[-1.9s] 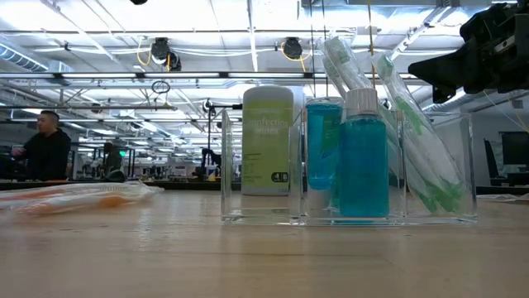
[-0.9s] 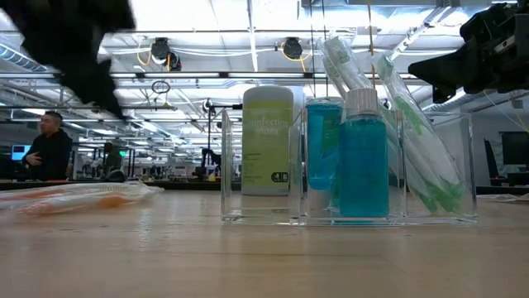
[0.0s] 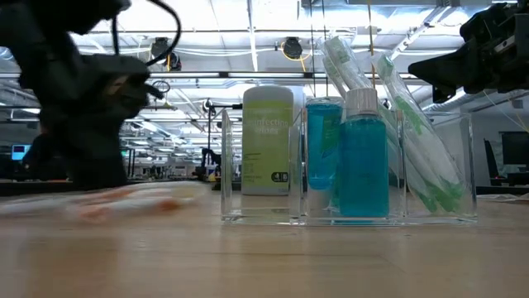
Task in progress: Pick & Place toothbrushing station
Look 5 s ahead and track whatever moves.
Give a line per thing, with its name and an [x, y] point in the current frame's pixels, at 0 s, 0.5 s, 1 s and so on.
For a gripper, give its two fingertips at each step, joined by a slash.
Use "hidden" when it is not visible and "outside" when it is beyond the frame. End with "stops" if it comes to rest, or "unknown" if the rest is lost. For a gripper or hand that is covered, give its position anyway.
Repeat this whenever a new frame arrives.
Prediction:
wrapped orange toothbrush: [99, 199] [103, 199] [107, 199] [122, 198] [137, 197] [142, 196] [143, 195] [148, 194] [162, 194] [177, 195] [188, 195]
wrapped orange toothbrush: [136, 205] [143, 206] [149, 206] [153, 204] [156, 202] [158, 202] [158, 202] [159, 202] stops
wrapped orange toothbrush: [165, 197] [179, 197] [192, 197] [213, 197] [234, 196] stops
robot's left gripper: [123, 189]/[123, 188] [175, 148]/[175, 147] [83, 124]/[83, 124] [178, 222]/[178, 222] [218, 140]/[218, 140] [206, 143]/[215, 126] [196, 152]/[194, 155] [189, 196]/[192, 203] [185, 211]/[187, 212] [190, 187]/[190, 187] [195, 98]/[195, 98]

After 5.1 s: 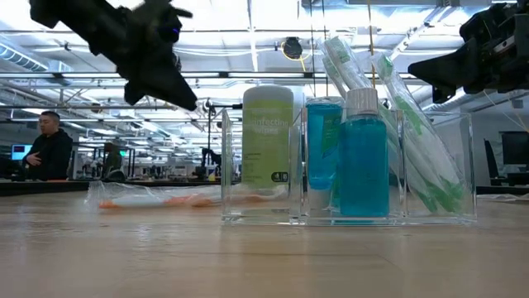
wrapped orange toothbrush: [188, 195] [188, 195] [188, 195] [188, 195] [188, 195] [219, 128] [222, 51] [211, 7] [237, 23] [247, 66] [257, 101]
robot's left gripper: [197, 101]/[198, 101] [234, 141]/[248, 125] [231, 185]/[244, 183] [239, 193]/[250, 193] [242, 195]/[242, 195] [253, 118]/[253, 118] outside outside outside outside [261, 21]/[261, 21]

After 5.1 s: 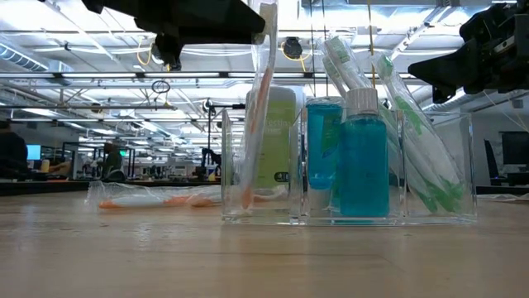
wrapped orange toothbrush: [259, 108] [270, 111] [286, 122] stops
robot's left gripper: [261, 20]/[261, 20] outside outside outside outside outside outside outside [189, 49]/[189, 49] outside [205, 4]/[205, 4]

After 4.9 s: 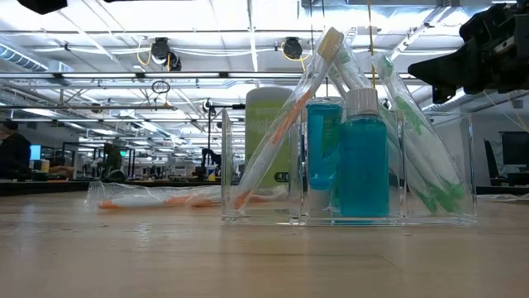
wrapped orange toothbrush: [161, 199] [161, 199] [161, 199] [164, 198] [169, 198] [172, 199] [172, 199] [172, 199] [197, 200] [206, 200] [211, 200]
robot's left gripper: outside [193, 99]/[194, 98] [217, 145]/[228, 141] [229, 191]/[244, 190] [231, 198]/[238, 198] [244, 147]/[244, 147] [223, 95]/[224, 94] [181, 127]/[183, 126] [183, 207]/[194, 204] [232, 189]/[242, 183] [250, 142]/[257, 135]
robot's right gripper: [411, 72]/[411, 72] [411, 72]/[411, 72] [411, 72]/[411, 72] [411, 72]/[411, 72] [411, 72]/[411, 72] [411, 72]/[411, 72] [411, 72]/[411, 72] [411, 72]/[411, 72] [411, 72]/[411, 72] [411, 72]/[411, 72] [417, 24]/[417, 25]

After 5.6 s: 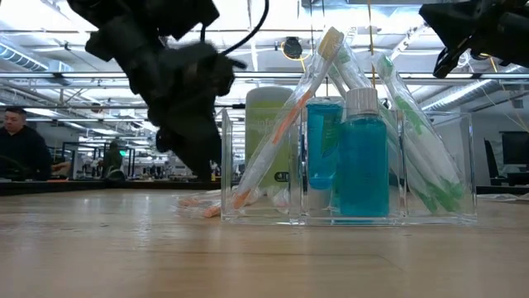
wrapped orange toothbrush: [217, 199] [234, 198] [267, 197] [277, 197] [277, 197] [277, 197] [285, 197] stops
robot's left gripper: [223, 171]/[227, 164] [245, 183]/[246, 183] [294, 138]/[294, 137] [237, 30]/[237, 30] [177, 31]/[177, 31] [175, 43]/[175, 43] [175, 44]/[175, 43] [174, 48]/[174, 48] [173, 50]/[173, 50] [173, 54]/[173, 54] [172, 55]/[172, 55]
robot's right gripper: [422, 11]/[421, 12] [422, 11]/[421, 11] [423, 9]/[422, 10] [401, 62]/[401, 63] [353, 128]/[352, 129] [311, 178]/[307, 173] [330, 197]/[324, 194] [340, 164]/[341, 160] [333, 174]/[340, 175] [316, 165]/[327, 172] [317, 182]/[329, 185]

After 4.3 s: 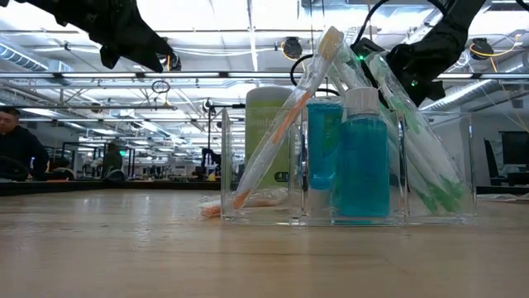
wrapped orange toothbrush: [286, 122] [286, 122] [286, 122] [286, 122] [286, 122] [286, 122] [286, 122] [286, 121] [290, 116] [294, 108] [295, 108]
wrapped orange toothbrush: [288, 197] [288, 197] [288, 197] [288, 197] [289, 197] [298, 196] [323, 188] [338, 161] [311, 61] [276, 9] [245, 46]
robot's right gripper: [326, 176]/[336, 181] [313, 179]/[325, 185] [348, 179]/[359, 176] [353, 161]/[363, 165] [361, 169]/[373, 171] [360, 188]/[373, 189] [357, 182]/[360, 182] [325, 150]/[325, 150] outside outside outside

